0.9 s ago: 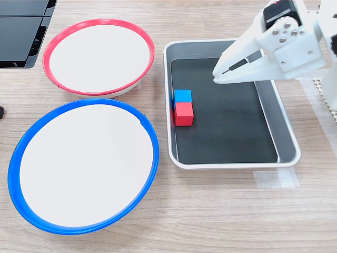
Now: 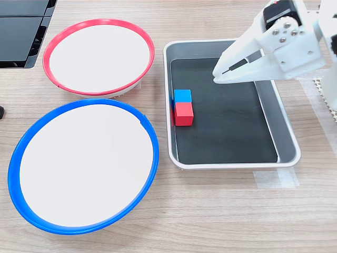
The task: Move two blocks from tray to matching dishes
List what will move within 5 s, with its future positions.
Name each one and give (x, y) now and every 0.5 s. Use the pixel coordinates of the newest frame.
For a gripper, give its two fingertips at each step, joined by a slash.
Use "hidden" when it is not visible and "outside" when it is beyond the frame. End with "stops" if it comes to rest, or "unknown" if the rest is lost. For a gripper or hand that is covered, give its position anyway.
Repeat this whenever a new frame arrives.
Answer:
red block: (184, 114) (184, 114) (184, 114) (184, 114) (188, 114) (207, 116) (219, 118) (219, 118) (162, 93) (105, 67) (104, 71)
white robot gripper: (214, 75)/(215, 81) (217, 68)/(219, 74) (211, 69)/(213, 74) (174, 95)/(177, 95) (175, 104)/(179, 102) (194, 96)/(198, 94) (209, 102)/(212, 96) (215, 129)/(220, 112) (155, 100)/(166, 87) (95, 72)/(112, 62) (145, 85)/(159, 70)

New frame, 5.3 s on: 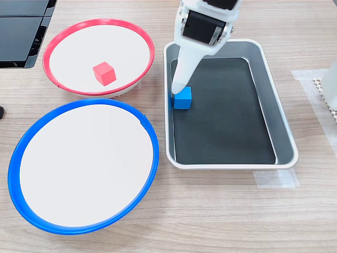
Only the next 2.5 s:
blue block: (182, 98) (198, 95) (143, 110) (88, 155) (79, 178) (79, 178)
white robot gripper: (175, 93)/(186, 75) (198, 106)/(200, 88) (134, 117)/(152, 105) (87, 128)/(110, 118) (127, 115)/(140, 109) (189, 90)/(194, 93)

